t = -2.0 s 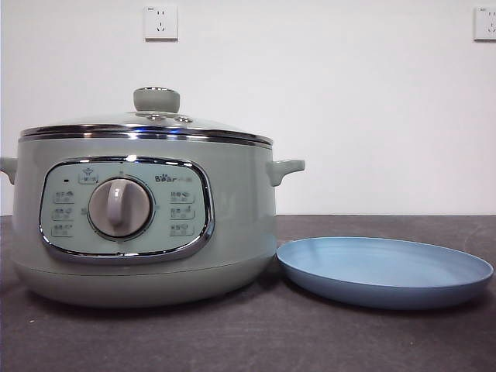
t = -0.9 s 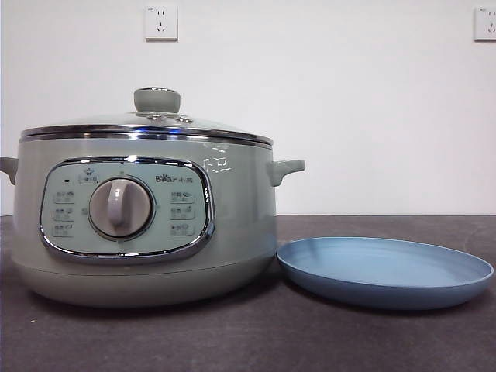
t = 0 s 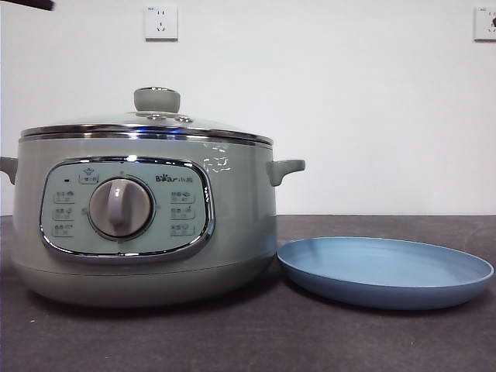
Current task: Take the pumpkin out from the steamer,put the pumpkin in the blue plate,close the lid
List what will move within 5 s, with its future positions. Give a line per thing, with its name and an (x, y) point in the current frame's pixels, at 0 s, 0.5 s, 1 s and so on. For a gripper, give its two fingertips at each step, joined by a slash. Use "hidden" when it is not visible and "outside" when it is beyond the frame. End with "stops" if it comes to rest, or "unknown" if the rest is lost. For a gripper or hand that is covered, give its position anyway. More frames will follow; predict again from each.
glass steamer lid with knob: (147, 124) (147, 124) (147, 124) (147, 124) (147, 124) (135, 76) hidden hidden hidden hidden hidden
left gripper: (53, 6)/(89, 0) (130, 49)/(175, 17) (135, 111)/(187, 100) (137, 111)/(186, 103) (140, 111)/(181, 106) (124, 54)/(165, 47) outside outside outside outside outside
right gripper: outside (494, 0)/(489, 29) (494, 0)/(490, 29) (494, 0)/(490, 29) (494, 0)/(492, 33) (493, 0)/(489, 33) (383, 1)/(417, 54) (252, 6)/(310, 69) (144, 114)/(213, 129) (128, 202)/(201, 206) (187, 136)/(252, 135)

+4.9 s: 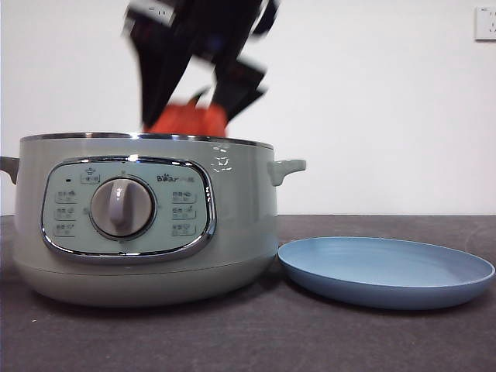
glass steamer lid with knob: hidden hidden hidden hidden (62, 3) (103, 68) (139, 117) (149, 125) stops
orange toy pumpkin: (186, 129) (328, 150) (399, 201) (385, 244) (386, 250) stops
left gripper: outside outside outside outside outside (126, 89)/(166, 91) (135, 101)/(175, 100) (139, 101)/(178, 96) (101, 38)/(137, 24) (26, 3)/(55, 1) (3, 12)/(2, 0)
right gripper: (147, 129)/(211, 130) (287, 151)/(356, 147) (359, 201)/(430, 195) (342, 247)/(418, 242) (342, 173)/(417, 181) (364, 90)/(440, 106) (377, 56)/(454, 74) (380, 54)/(455, 72) (387, 42)/(456, 60) outside (453, 0)/(467, 20)

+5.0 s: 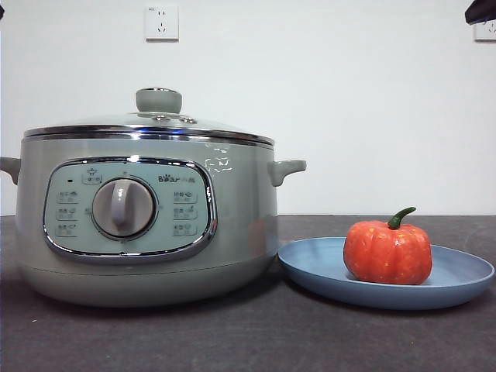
right gripper: (453, 0)/(467, 20) (461, 0)/(472, 33) (461, 0)/(472, 33) (461, 0)/(472, 33) (461, 0)/(472, 33) (461, 0)/(472, 33) (474, 0)/(477, 45) outside outside outside outside

